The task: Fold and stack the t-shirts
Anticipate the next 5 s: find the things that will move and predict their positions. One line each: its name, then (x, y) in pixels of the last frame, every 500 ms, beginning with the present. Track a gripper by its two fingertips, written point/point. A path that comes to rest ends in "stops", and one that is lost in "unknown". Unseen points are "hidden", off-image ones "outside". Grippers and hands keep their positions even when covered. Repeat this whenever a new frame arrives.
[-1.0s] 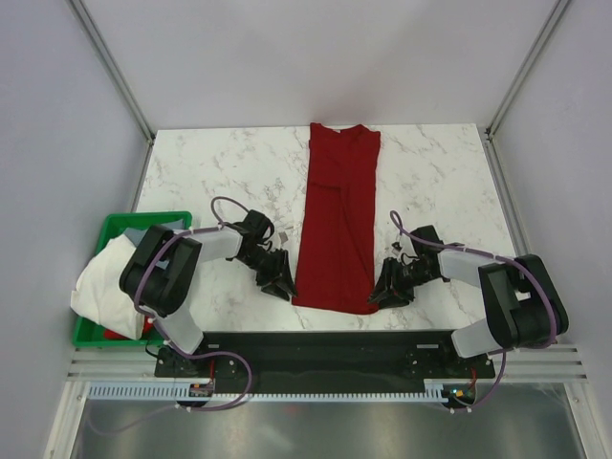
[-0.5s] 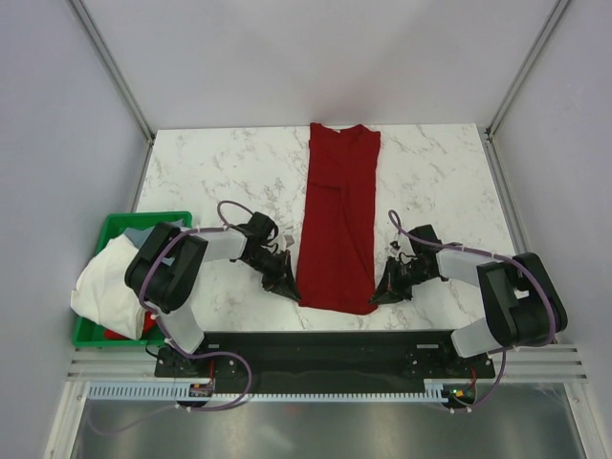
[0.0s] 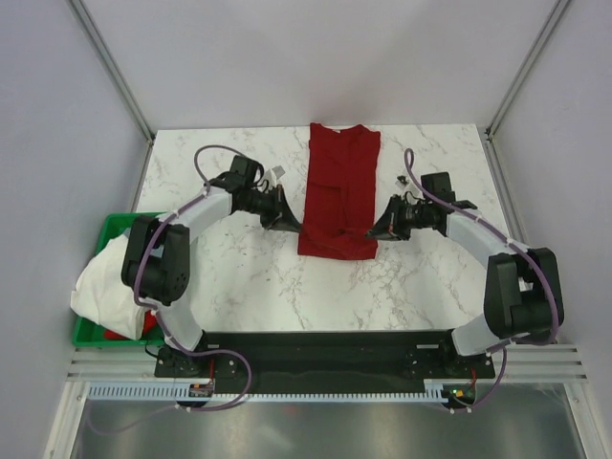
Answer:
dark red t-shirt: (340, 192) (342, 185) (342, 182) (343, 182) (343, 182) (343, 182) (343, 183) (336, 188) (332, 196) (332, 191) (327, 181)
robot's left gripper: (302, 230)/(302, 230) (312, 195)/(312, 195) (311, 186)/(311, 186) (291, 191)/(301, 189) (291, 227)/(301, 223) (297, 234)/(305, 229) (308, 237)/(308, 236) (309, 245)/(309, 245) (309, 242)/(309, 242) (301, 205)/(301, 205) (288, 162)/(292, 162)
robot's right gripper: (366, 237)/(366, 237) (370, 197)/(370, 197) (369, 190)/(369, 190) (375, 184)/(383, 189) (377, 226)/(384, 235) (371, 234)/(378, 243) (367, 237)/(369, 241) (373, 233)/(373, 233) (377, 229)/(377, 229) (374, 194)/(374, 194) (345, 146)/(346, 146)

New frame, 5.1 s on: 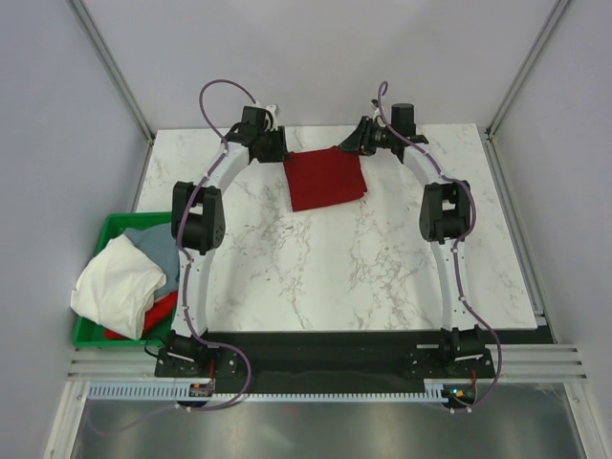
dark red t-shirt: (325, 178) (325, 178) (325, 178) (324, 178) (338, 176) (380, 167) (416, 157) (444, 149) (454, 147) stops
robot's left gripper: (280, 159)/(290, 159) (281, 156)/(290, 155) (305, 194)/(312, 193) (306, 191)/(312, 190) (300, 186)/(306, 185) (263, 164)/(269, 164) (278, 173)/(285, 174) (285, 176)/(292, 178) (293, 179)/(299, 182) (284, 168)/(302, 176) (270, 144)/(296, 155)
robot's right gripper: (339, 148)/(343, 150) (381, 138)/(391, 143) (360, 158)/(370, 163) (351, 167)/(359, 173) (350, 179)/(350, 179) (413, 164)/(413, 164) (454, 156)/(454, 156) (476, 150)/(476, 150) (480, 147)/(482, 147) (480, 136)/(508, 141) (415, 163)/(444, 161)

